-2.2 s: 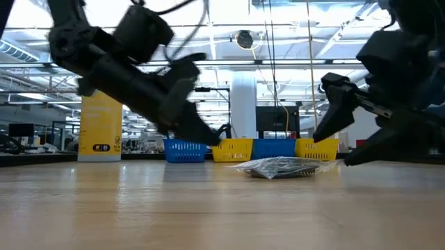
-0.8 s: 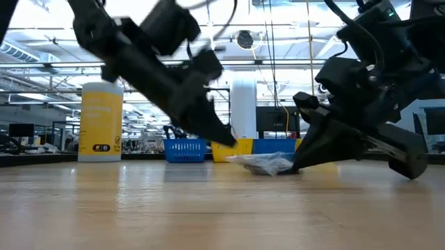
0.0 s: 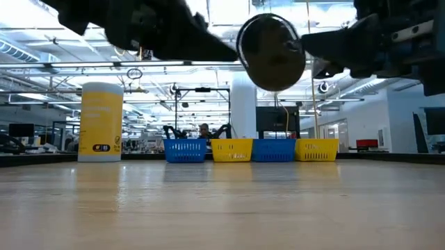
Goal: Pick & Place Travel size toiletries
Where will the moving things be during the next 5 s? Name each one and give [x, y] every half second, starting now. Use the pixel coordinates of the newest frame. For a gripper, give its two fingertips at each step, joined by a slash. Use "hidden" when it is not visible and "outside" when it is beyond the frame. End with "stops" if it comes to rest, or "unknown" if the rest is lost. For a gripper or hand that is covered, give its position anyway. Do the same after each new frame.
round compact mirror in clear wrap: [271, 52] [253, 55] [235, 58] [218, 60] [195, 101] [188, 127] [189, 135] [188, 139] [187, 144] stops
robot's left gripper: [238, 59]/[236, 59] [249, 73]/[250, 67] [257, 44]/[258, 37] [214, 52]/[215, 51] [184, 103]/[185, 103] [186, 124]/[188, 123] [184, 129]/[187, 128] [178, 127]/[186, 124] [183, 120]/[183, 120] [188, 133]/[188, 133] [193, 134]/[193, 134]
robot's right gripper: [300, 49]/[300, 50] [299, 37]/[299, 37] [298, 38]/[298, 38] [291, 84]/[286, 86] [292, 88]/[286, 89] [292, 90]/[287, 91] [292, 89]/[287, 90] [292, 89]/[287, 90] [292, 89]/[287, 90] [292, 89]/[287, 90] [292, 93]/[287, 94]

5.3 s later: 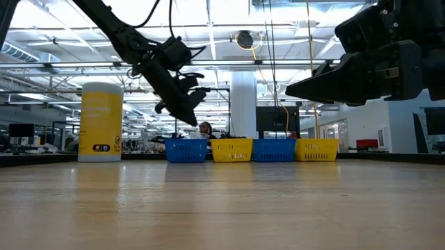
robot's left gripper: [196, 126]/[196, 126] [197, 146]/[198, 146] [204, 107]/[204, 107] [233, 80]/[233, 80] [217, 88]/[217, 88] [217, 90]/[217, 90] [217, 90]/[217, 89] [196, 73]/[196, 73] [132, 77]/[132, 77] [109, 78]/[109, 78] [111, 55]/[110, 53]
robot's right gripper: [292, 94]/[287, 95] [292, 94]/[287, 95] [292, 97]/[287, 98] [309, 68]/[306, 72] [322, 63]/[321, 64] [341, 52]/[340, 53] [346, 70]/[346, 71] [348, 75]/[348, 75] stops

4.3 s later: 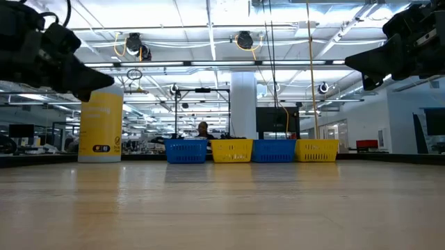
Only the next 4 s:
robot's left gripper: [115, 79]/[115, 79] [110, 69]/[109, 68] [108, 55]/[108, 55] [103, 62]/[101, 61] [104, 59]/[103, 58] stops

